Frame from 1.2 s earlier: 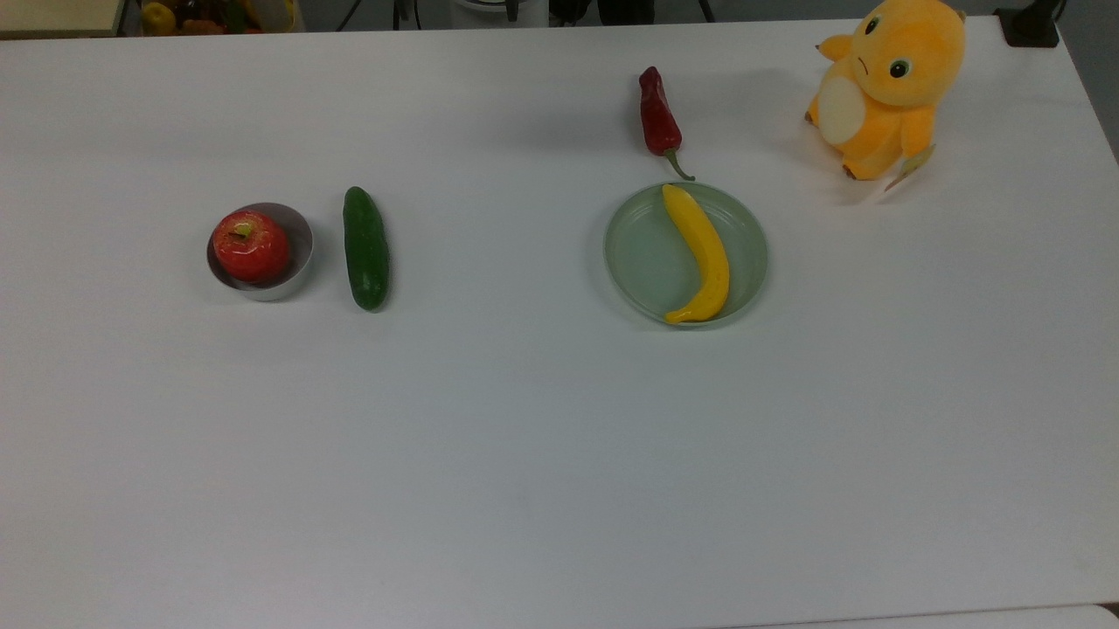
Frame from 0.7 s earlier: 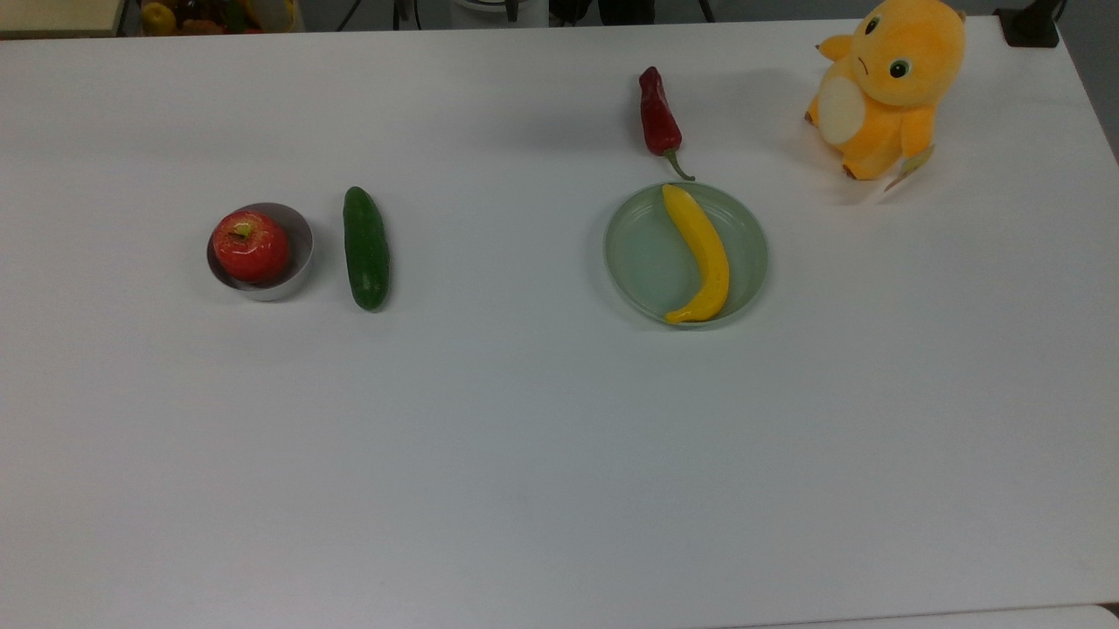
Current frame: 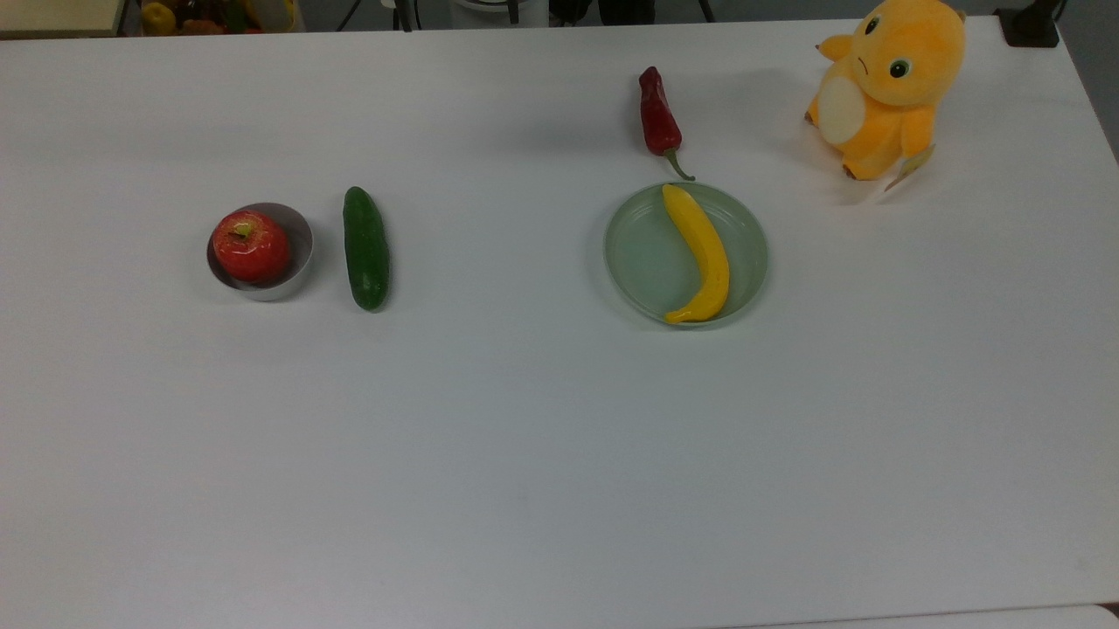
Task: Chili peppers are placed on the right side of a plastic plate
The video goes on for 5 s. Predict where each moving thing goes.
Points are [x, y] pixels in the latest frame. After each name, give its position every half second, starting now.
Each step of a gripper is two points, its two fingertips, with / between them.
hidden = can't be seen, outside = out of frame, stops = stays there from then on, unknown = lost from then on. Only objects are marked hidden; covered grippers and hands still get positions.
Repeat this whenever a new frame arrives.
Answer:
red chili pepper: [661, 119] [661, 119] [661, 119] [661, 119] [660, 120] [658, 122] [654, 122] [621, 140] [547, 214] [547, 258] [551, 275]
gripper: [410, 33]/[508, 22] [430, 57]/[518, 28] [556, 60]/[625, 24] [607, 84]/[666, 52] [618, 117]/[675, 91] [629, 117]/[659, 107] [639, 111]/[664, 103] [593, 133]/[625, 127] [526, 219]/[558, 215] [531, 262]/[561, 258] [530, 270]/[573, 263]

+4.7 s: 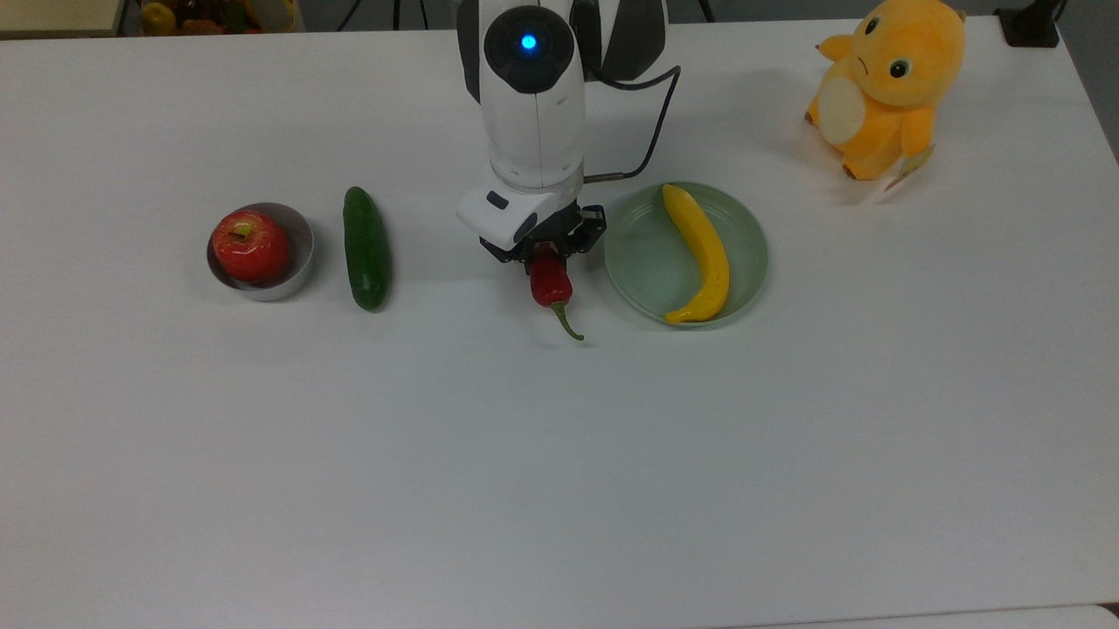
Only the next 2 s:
gripper: [534, 269]/[564, 264] [519, 269]/[585, 258] [486, 212]/[572, 207] [416, 62]/[513, 70] [415, 11]/[514, 13]

